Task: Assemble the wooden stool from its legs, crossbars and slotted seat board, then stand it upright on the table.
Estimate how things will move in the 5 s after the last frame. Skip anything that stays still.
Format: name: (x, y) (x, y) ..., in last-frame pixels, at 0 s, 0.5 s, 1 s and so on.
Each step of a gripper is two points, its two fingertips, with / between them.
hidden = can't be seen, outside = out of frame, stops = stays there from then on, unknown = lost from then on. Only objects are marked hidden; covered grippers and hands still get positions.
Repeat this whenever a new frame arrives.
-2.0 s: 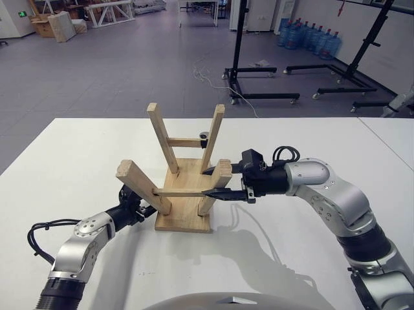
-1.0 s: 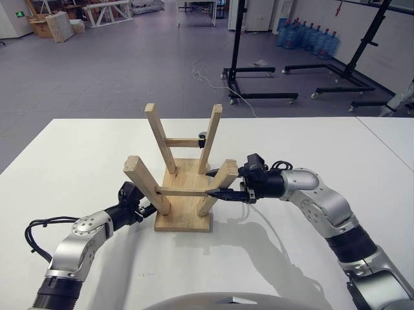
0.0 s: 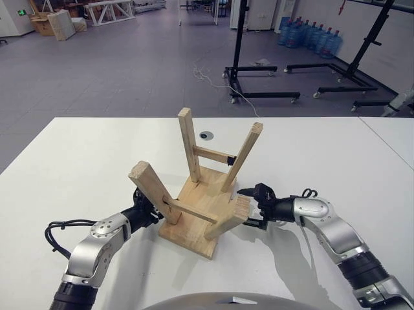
wooden stool: (199, 191) (196, 184) (192, 177) (194, 176) (200, 174) (204, 171) (201, 169) (201, 168) (201, 166) (201, 164) (203, 170)
left gripper: (153, 192)/(173, 208) (134, 183)/(155, 197) (115, 174)/(136, 185) (132, 161)/(149, 178) (143, 155)/(159, 173) (146, 150)/(162, 165) (127, 131)/(146, 145) (136, 89)/(155, 110) (131, 88)/(150, 106) (126, 88)/(145, 102) (135, 120)/(152, 133)
right gripper: (237, 192)/(230, 218) (252, 175)/(245, 197) (267, 159)/(259, 177) (254, 149)/(255, 167) (255, 151)/(255, 171) (258, 156)/(254, 177) (258, 139)/(253, 157) (272, 72)/(273, 89) (257, 98)/(257, 116) (242, 123)/(242, 143) (228, 140)/(225, 162)

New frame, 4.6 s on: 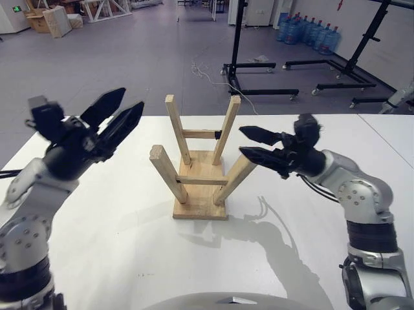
wooden stool: (201, 164) (204, 172) (206, 182) (207, 189) (207, 189) (206, 189) (205, 190) (204, 190) (203, 190) (203, 190) (204, 194)
left gripper: (125, 88)/(144, 101) (138, 128)/(154, 141) (147, 157)/(164, 166) (110, 146)/(131, 145) (116, 175)/(134, 184) (143, 202)/(158, 219) (153, 210)/(167, 231) (162, 219)/(177, 242) (168, 219)/(182, 239) (168, 218)/(180, 233) (167, 222)/(175, 233)
right gripper: (239, 128)/(239, 148) (226, 143)/(222, 165) (210, 161)/(204, 188) (233, 120)/(225, 150) (283, 112)/(270, 131) (288, 142)/(277, 159) (264, 163)/(259, 185) (240, 183)/(242, 212) (233, 191)/(236, 220) (234, 195)/(234, 217) (237, 201)/(235, 214)

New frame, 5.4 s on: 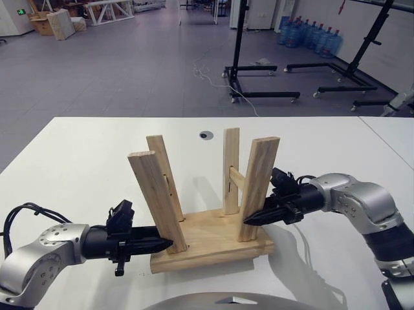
wooden stool: (206, 210) (213, 226) (210, 223) (210, 223) (210, 222) (213, 217) (221, 210) (221, 205) (215, 188) (211, 174) (212, 175)
left gripper: (168, 230)/(173, 242) (170, 223)/(175, 235) (154, 218)/(158, 235) (126, 253)/(129, 279) (150, 287)/(151, 305) (156, 246)/(166, 279) (167, 231)/(176, 261) (167, 225)/(177, 254) (168, 203)/(177, 228) (170, 188)/(176, 208) (173, 196)/(175, 210)
right gripper: (245, 211)/(243, 222) (252, 221)/(248, 229) (264, 202)/(259, 211) (280, 203)/(278, 220) (271, 237)/(272, 269) (266, 219)/(266, 247) (285, 197)/(278, 218) (264, 225)/(263, 254) (256, 207)/(251, 232) (249, 193)/(242, 213) (251, 196)/(245, 209)

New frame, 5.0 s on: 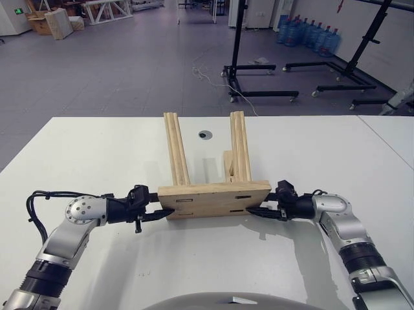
wooden stool: (212, 175) (221, 200) (230, 176) (225, 171) (220, 167) (216, 161) (213, 148) (211, 135) (209, 132) stops
left gripper: (173, 196)/(175, 210) (161, 214)/(166, 225) (155, 167)/(158, 164) (152, 165)/(157, 168) (149, 164)/(156, 171) (149, 163)/(158, 174) (163, 164)/(175, 178) (176, 165)/(191, 182) (163, 144)/(187, 161) (143, 118)/(177, 134) (123, 92)/(168, 107)
right gripper: (251, 196)/(245, 209) (289, 207)/(285, 220) (300, 178)/(298, 180) (289, 190)/(284, 192) (278, 203)/(271, 204) (266, 208)/(257, 210) (251, 187)/(243, 191) (236, 166)/(228, 172) (244, 146)/(230, 153) (258, 126)/(236, 133) (271, 107)/(241, 114)

